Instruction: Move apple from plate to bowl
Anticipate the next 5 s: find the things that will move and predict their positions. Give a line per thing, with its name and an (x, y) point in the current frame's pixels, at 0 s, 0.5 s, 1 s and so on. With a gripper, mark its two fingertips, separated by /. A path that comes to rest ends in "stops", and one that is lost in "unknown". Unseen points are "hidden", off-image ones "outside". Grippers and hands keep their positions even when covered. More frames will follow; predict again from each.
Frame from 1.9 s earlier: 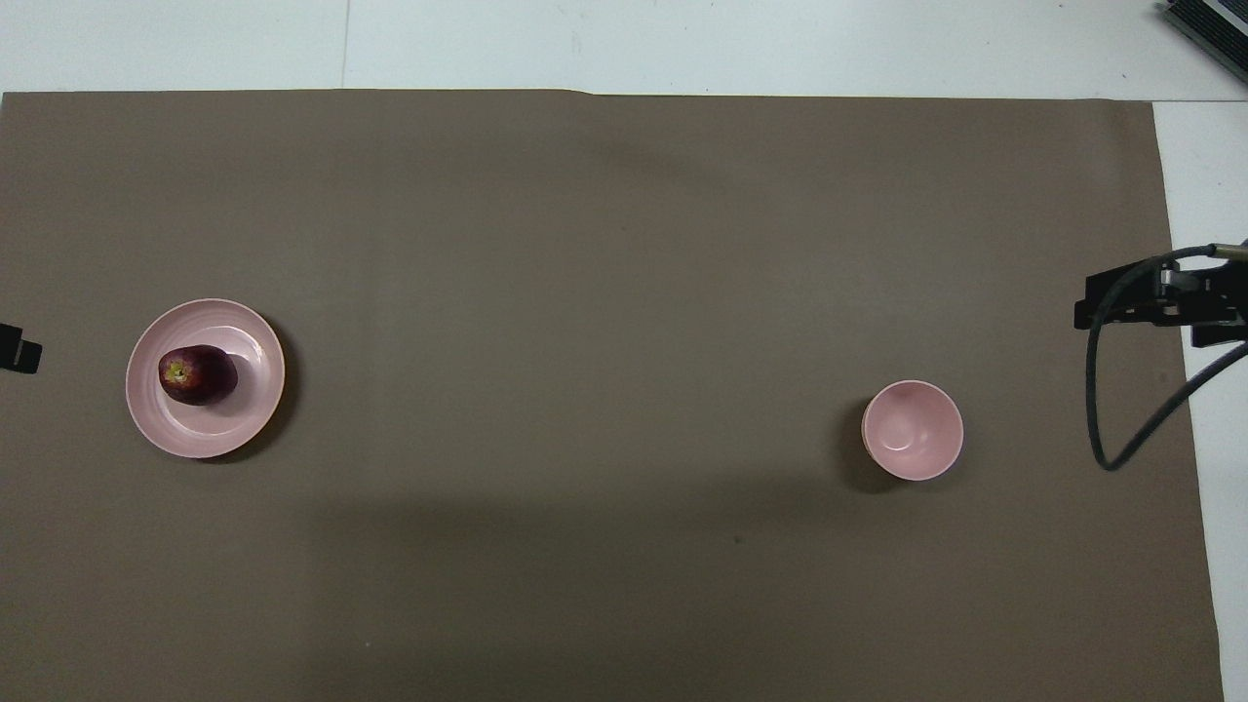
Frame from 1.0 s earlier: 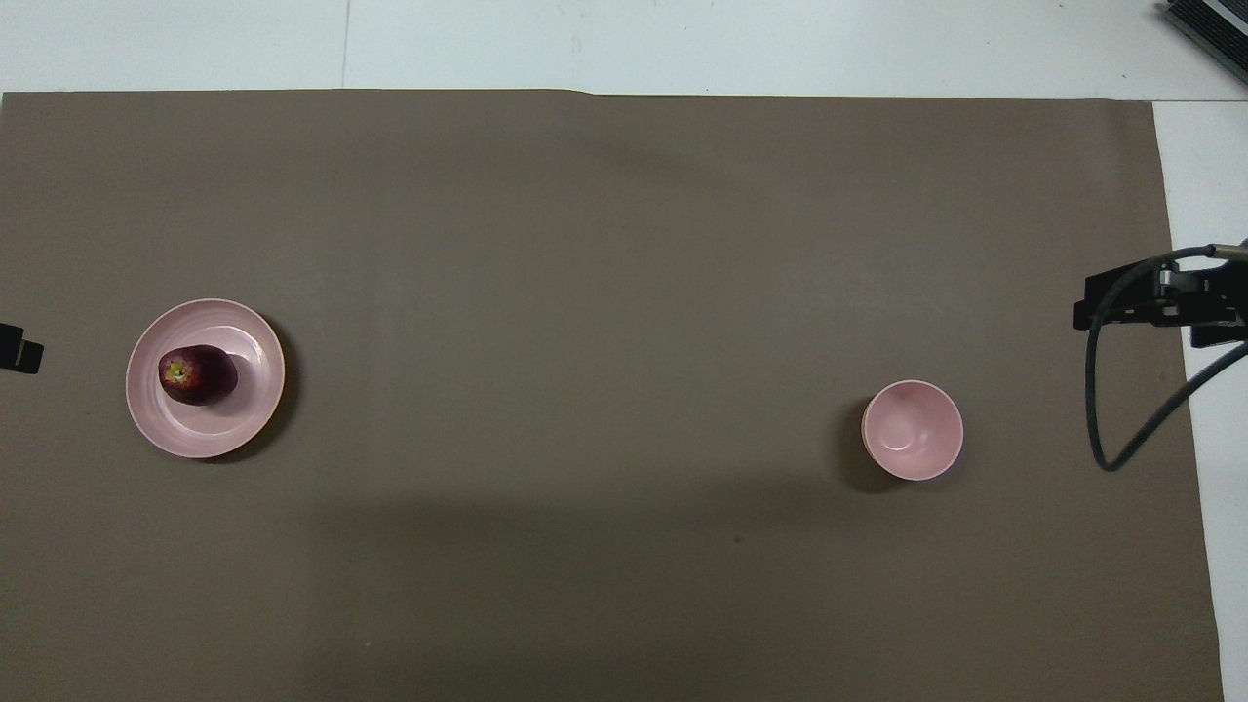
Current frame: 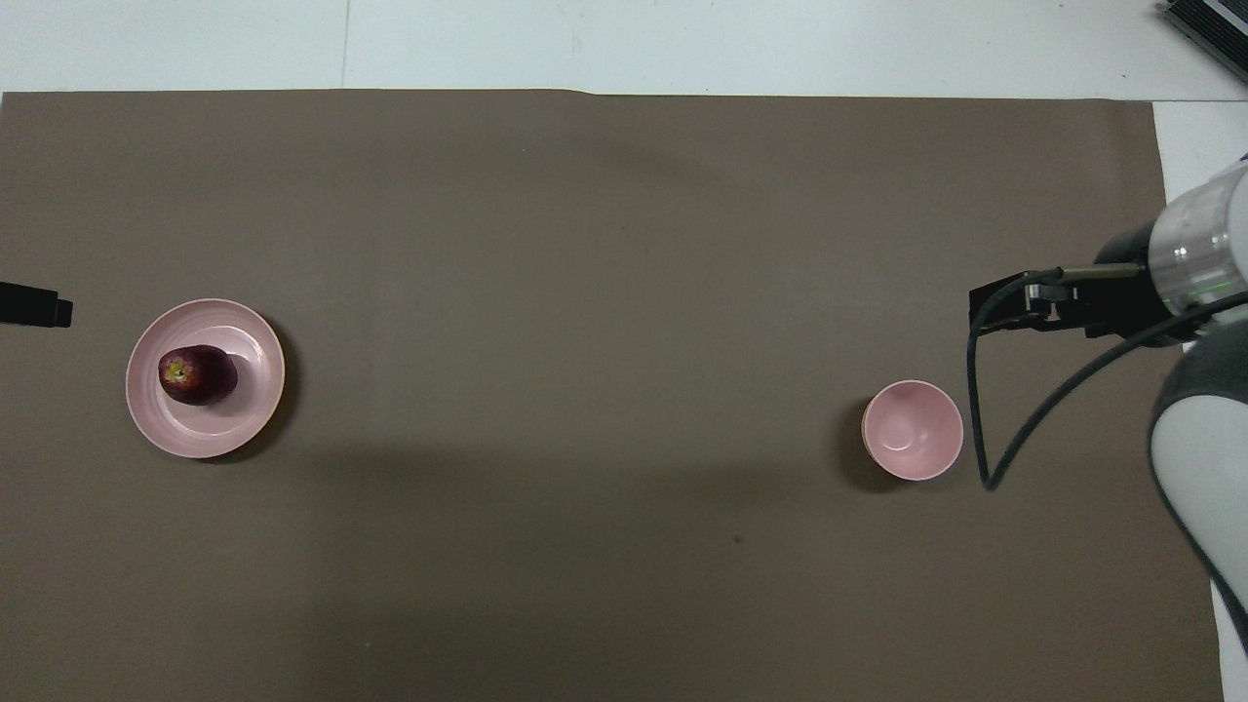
dark red apple: (197, 374) (197, 374) (197, 374) (193, 373) (189, 363) (254, 341) (378, 329) (474, 341) (510, 353) stops
robot's left gripper: (54, 312)/outside (124, 325)/(30, 311) (196, 348)/(119, 335) (207, 363)/(144, 353) (194, 353)/(145, 344) (251, 323)/(204, 318) (386, 310)/(343, 311) (484, 325)/(440, 329) (519, 329)/(473, 335) (525, 326)/(480, 334) (527, 328)/(467, 341)
robot's right gripper: (1084, 324)/(977, 322) (976, 296)/(882, 297) (839, 322)/(758, 307) (750, 356)/(680, 316) (674, 378)/(614, 324) (599, 378)/(560, 304) (540, 383)/(517, 302) (524, 392)/(504, 313) (516, 393)/(497, 317) (512, 378)/(498, 320) (514, 377)/(500, 320)

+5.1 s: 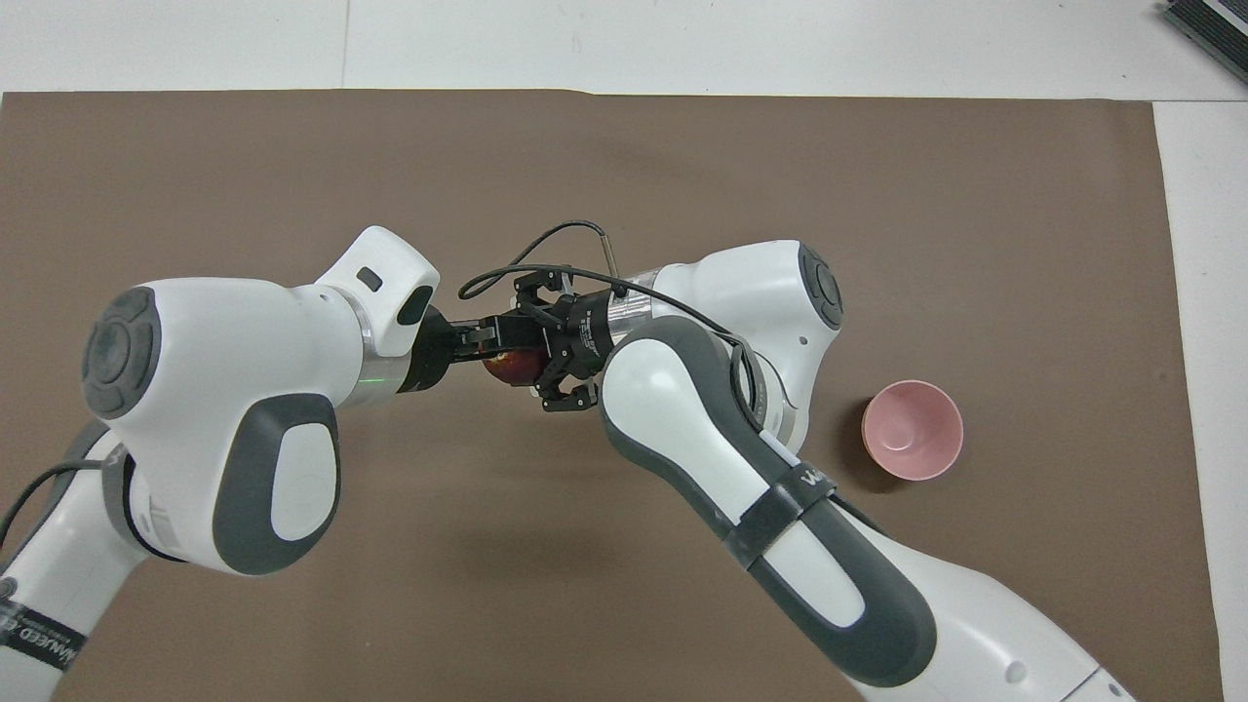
dark red apple: (517, 353) (556, 345) (657, 336) (759, 330) (858, 333) (900, 378) (919, 412) (908, 428) stops
robot's left gripper: (527, 332)/(462, 346) (450, 354)/(370, 362) (280, 291)/(181, 285) (58, 284)/outside (50, 276)/outside (49, 284)/outside (48, 289)/outside (57, 298)/outside (50, 308)/outside (44, 315)/outside (53, 327)/outside
robot's right gripper: (514, 379)/(500, 322) (555, 373)/(535, 318) (669, 358)/(629, 313) (775, 324)/(722, 303) (874, 314)/(816, 312) (921, 376)/(867, 378) (942, 408)/(890, 409) (936, 418)/(869, 419) (989, 370)/(909, 370) (1120, 339)/(1022, 332) (1183, 345)/(1074, 335)

